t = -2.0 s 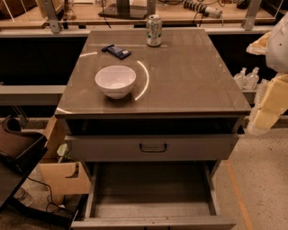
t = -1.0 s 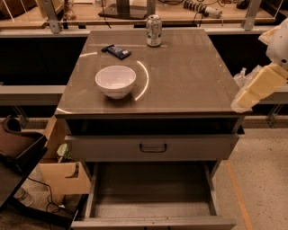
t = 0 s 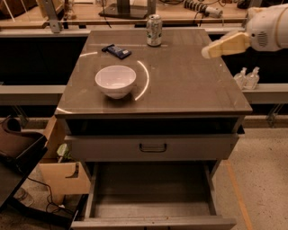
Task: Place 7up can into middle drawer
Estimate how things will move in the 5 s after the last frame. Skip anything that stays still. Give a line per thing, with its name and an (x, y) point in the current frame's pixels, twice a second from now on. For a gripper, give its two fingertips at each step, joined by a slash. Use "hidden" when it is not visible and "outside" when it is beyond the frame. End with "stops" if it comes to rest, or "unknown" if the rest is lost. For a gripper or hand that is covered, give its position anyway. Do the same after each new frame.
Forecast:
robot gripper with yellow fingers: (204, 53)/(212, 44) (190, 49)/(198, 41) (177, 44)/(185, 37) (163, 40)/(172, 34) (151, 36)/(161, 30) (146, 32)/(156, 26) (145, 29)/(154, 22) (142, 28)/(151, 22) (140, 29)/(148, 22) (138, 29)/(146, 23) (141, 27)/(145, 23)

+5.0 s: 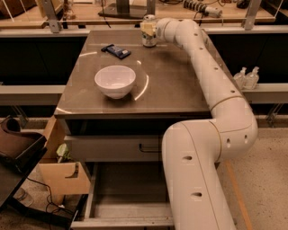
silver and green 7up can: (149, 31) (148, 31) (147, 31) (146, 28) hidden hidden hidden (198, 7) (194, 38) (192, 58) (197, 74)
robot gripper with yellow fingers: (141, 27)/(145, 23) (140, 27)/(145, 23) (140, 27)/(144, 23) (139, 25)/(144, 21) outside outside outside (189, 0)/(199, 0) (184, 33)/(194, 26) (183, 54)/(192, 45) (187, 71)/(197, 60)

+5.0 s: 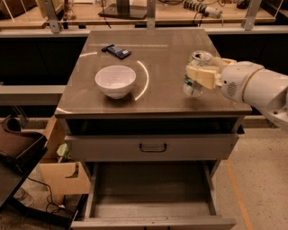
silver and green 7up can: (197, 74) (218, 94) (234, 121) (241, 143) (238, 155) (211, 169) (186, 182) (169, 186) (154, 189) (151, 189) (144, 189)
robot gripper with yellow fingers: (187, 71)/(197, 60) (207, 93)/(217, 79) (223, 122)/(232, 104) (230, 145)/(239, 127) (229, 157)/(236, 139) (202, 173)/(208, 154) (178, 188)/(183, 168) (163, 193)/(168, 172) (148, 196)/(153, 176) (146, 196)/(151, 176) (140, 195)/(143, 176)

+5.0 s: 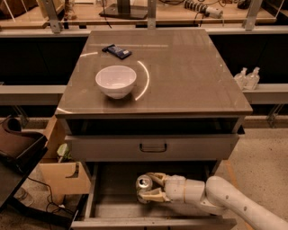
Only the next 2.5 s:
silver and green 7up can: (144, 189) (142, 191) (139, 193) stops
robot gripper with yellow fingers: (140, 195)/(143, 176) (137, 196)/(141, 178) (135, 198)/(138, 180) stops

